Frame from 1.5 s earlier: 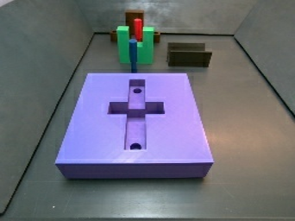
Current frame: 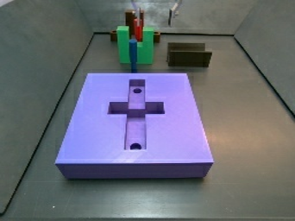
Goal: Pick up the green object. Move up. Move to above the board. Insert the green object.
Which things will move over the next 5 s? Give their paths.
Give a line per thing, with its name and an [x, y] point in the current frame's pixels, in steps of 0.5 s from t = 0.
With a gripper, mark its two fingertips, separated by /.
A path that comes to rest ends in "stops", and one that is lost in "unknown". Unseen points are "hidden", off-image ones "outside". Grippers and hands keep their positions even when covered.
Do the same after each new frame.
green U-shaped block: [136, 45] [136, 45] [136, 45] [136, 45] [135, 44] [135, 43] [133, 41] [134, 41] [132, 32] [131, 4] hidden
gripper: [169, 25]/[139, 24] [163, 31]/[134, 30] [162, 37]/[133, 36] [161, 40]/[133, 38] [161, 41]/[133, 38] [154, 39]/[141, 38] [153, 36]/[140, 35] [153, 37]/[140, 36] [153, 31]/[140, 30] outside outside

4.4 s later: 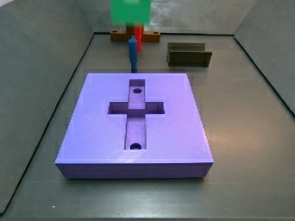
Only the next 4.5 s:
green U-shaped block: [131, 4] hidden hidden [115, 0] [122, 9] [137, 41] [141, 65] [137, 77] [134, 88] [135, 99]
gripper: outside outside outside outside outside [174, 32]/[148, 32] [176, 65]/[153, 65] [171, 77]/[149, 77] [167, 79]/[145, 79] [165, 94]/[144, 93]

